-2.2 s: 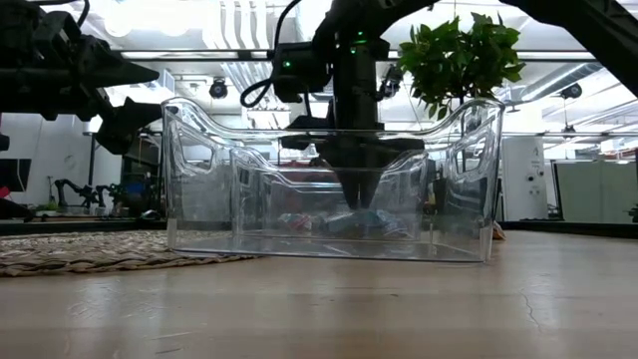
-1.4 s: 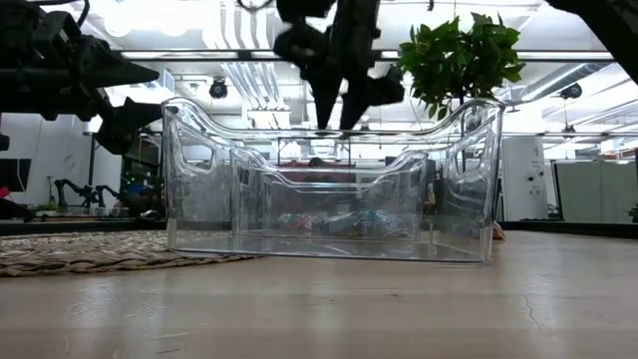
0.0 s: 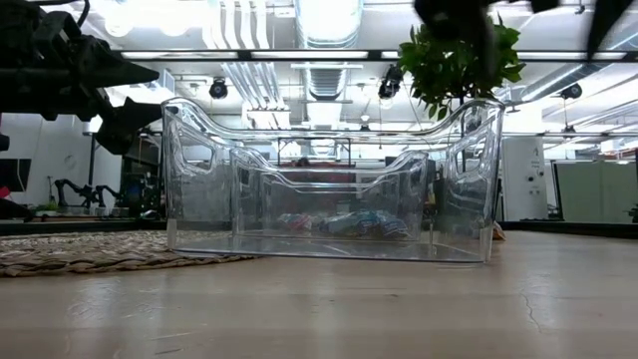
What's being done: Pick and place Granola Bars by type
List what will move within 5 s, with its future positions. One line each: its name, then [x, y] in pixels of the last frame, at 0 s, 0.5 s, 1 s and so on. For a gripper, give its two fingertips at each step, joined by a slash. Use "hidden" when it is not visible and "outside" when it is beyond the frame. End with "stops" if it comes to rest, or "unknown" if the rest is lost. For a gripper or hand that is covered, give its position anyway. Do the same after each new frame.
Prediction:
right gripper: [488, 80]/[588, 60] [580, 133]/[630, 122] [630, 196]/[636, 190] [636, 232]/[636, 231] [636, 243]/[636, 243] [636, 243]/[636, 243] [636, 148]/[636, 140] outside outside outside [249, 28]/[267, 32]

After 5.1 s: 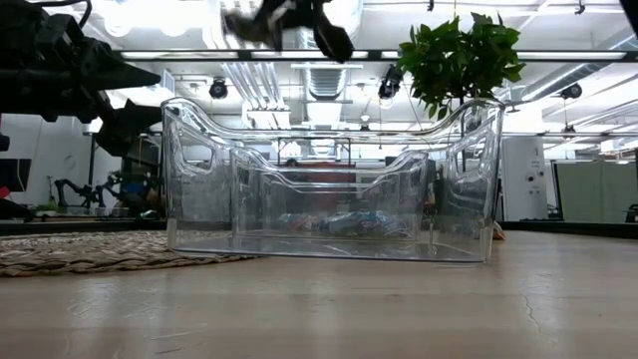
dark silvery granola bar: [249, 28] [275, 143] [291, 178] [309, 198] [320, 214] [319, 222] stops
right gripper: [249, 28]/[267, 32] [274, 136]/[284, 136] [289, 173]/[300, 173] [303, 193]/[315, 196] [309, 211]/[323, 210] [304, 214]/[329, 211] [311, 172]/[337, 175] [342, 133]/[373, 135] [408, 130]/[450, 136] [447, 162]/[497, 169] [460, 194]/[512, 201]

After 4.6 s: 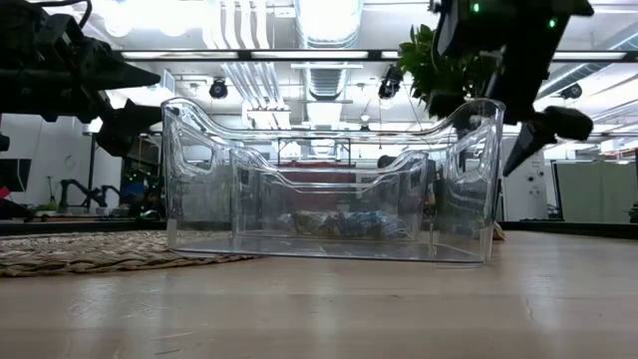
orange and teal granola bar: [486, 230] [486, 230] [486, 230] [488, 230] [499, 220] [500, 169] [490, 96] [439, 61] [409, 73] [416, 107] [437, 169]
right gripper: [454, 170]/[504, 177] [462, 200]/[514, 207] [461, 220]/[509, 225] [472, 229]/[501, 232] [495, 218]/[510, 220] [500, 164]/[513, 165] [490, 86]/[504, 87] [440, 49]/[452, 49] [404, 56]/[421, 56] [402, 87]/[425, 84] [421, 156]/[438, 153]

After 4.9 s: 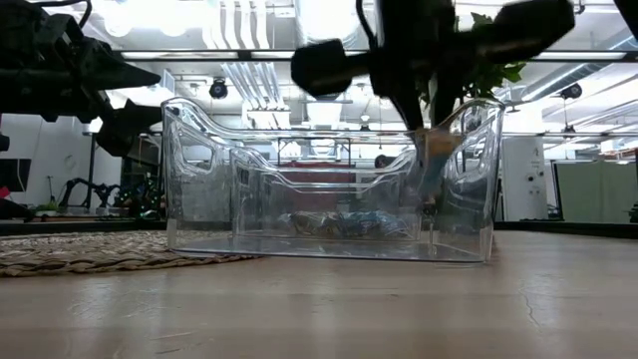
orange and teal granola bar: [436, 162] [442, 199] [451, 227] stops
right gripper: [420, 146]/[437, 143] [426, 199]/[444, 192] [412, 184]/[455, 177] [415, 128]/[455, 120] [463, 92]/[485, 80] [546, 112]/[608, 101] [601, 175]/[636, 171] [632, 221]/[636, 219] [636, 237]/[636, 237] [636, 235]/[636, 235] [633, 163]/[636, 157]

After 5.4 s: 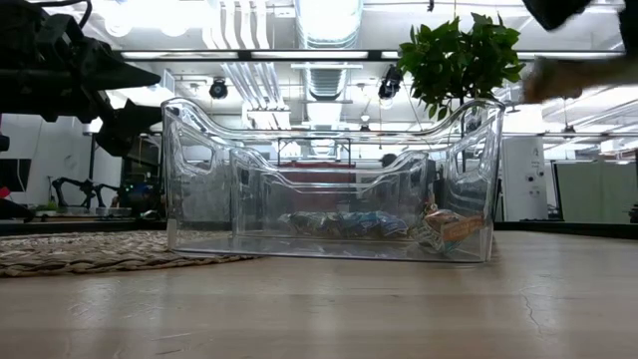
orange and teal granola bar: [578, 77] [417, 18] [413, 82] [410, 145] [405, 200] [397, 217] [390, 234] stops
right gripper: [613, 75]/[636, 66] [429, 5]/[454, 0] [418, 70]/[440, 66] [407, 135]/[426, 132] [399, 184]/[418, 183] [403, 174]/[432, 172] [406, 165]/[446, 161] [493, 67]/[529, 77] outside outside outside

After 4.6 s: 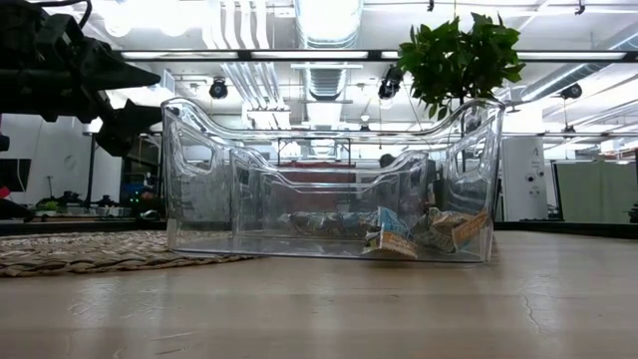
orange and teal granola bar: hidden hidden hidden hidden hidden hidden hidden [528, 90] [367, 103] [329, 141] [351, 184]
right gripper: outside outside outside outside outside outside outside [516, 88]/[538, 85] [358, 92]/[381, 90] [323, 128]/[344, 126] [338, 179]/[359, 177]

